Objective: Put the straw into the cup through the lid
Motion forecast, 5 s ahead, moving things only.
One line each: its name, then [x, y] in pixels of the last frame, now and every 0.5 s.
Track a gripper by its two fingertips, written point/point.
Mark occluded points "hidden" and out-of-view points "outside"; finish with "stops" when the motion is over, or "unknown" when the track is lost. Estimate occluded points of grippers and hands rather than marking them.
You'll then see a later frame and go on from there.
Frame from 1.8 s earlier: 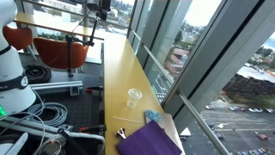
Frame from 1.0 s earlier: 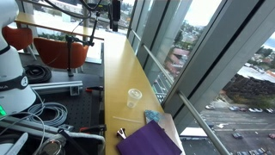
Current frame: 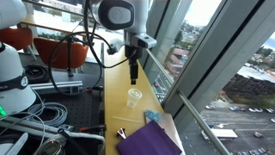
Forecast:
clear plastic straw: [128, 120] [128, 120] [128, 120] [128, 120] [128, 120] [128, 120] [128, 120] [128, 120] [128, 120] [126, 118] [125, 115]
gripper: [134, 84]/[132, 74] [138, 101]/[136, 91] [135, 112]/[133, 102] [135, 116]/[133, 107] [135, 116]/[133, 107] [129, 119]/[127, 108] [128, 121]/[126, 111] [129, 124]/[126, 113] [129, 122]/[127, 115] [127, 120]/[127, 120] [126, 118]/[126, 118]

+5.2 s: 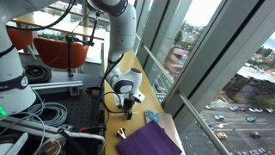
clear plastic straw: [124, 113] [123, 108] [124, 100] [134, 92] [136, 87] [128, 82] [126, 76] [129, 74] [131, 74] [131, 77] [131, 80]
gripper: [126, 116]/[126, 116] [125, 111]/[125, 111] [124, 104]/[124, 104] [136, 95]/[136, 95] [138, 92]/[138, 92] [123, 87]/[123, 87] [121, 79]/[121, 79] [124, 76]/[124, 76] [127, 76]/[127, 76] [128, 78]/[128, 78] [129, 80]/[129, 80]

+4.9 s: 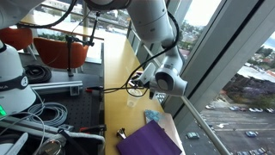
clear plastic straw: [131, 79] [132, 82] [132, 82] [132, 82] [131, 81] [132, 82] [133, 83] [134, 84] [134, 85] [134, 88] [135, 91]
gripper: [128, 79]/[128, 79] [130, 81]/[130, 81] [129, 81]/[129, 81] [130, 80]/[130, 80] [128, 81]/[128, 81] [128, 81]/[128, 81] [130, 83]/[130, 83] [131, 84]/[131, 84] [131, 83]/[131, 83] [131, 85]/[131, 85] [131, 88]/[133, 86]

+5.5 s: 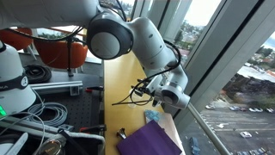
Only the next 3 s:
gripper: [131, 87]/[137, 81] [130, 76]/[134, 68] [129, 66]/[128, 58] [128, 79]/[123, 71] [122, 86]/[119, 77] [137, 80]/[132, 72] [155, 72]/[149, 66]

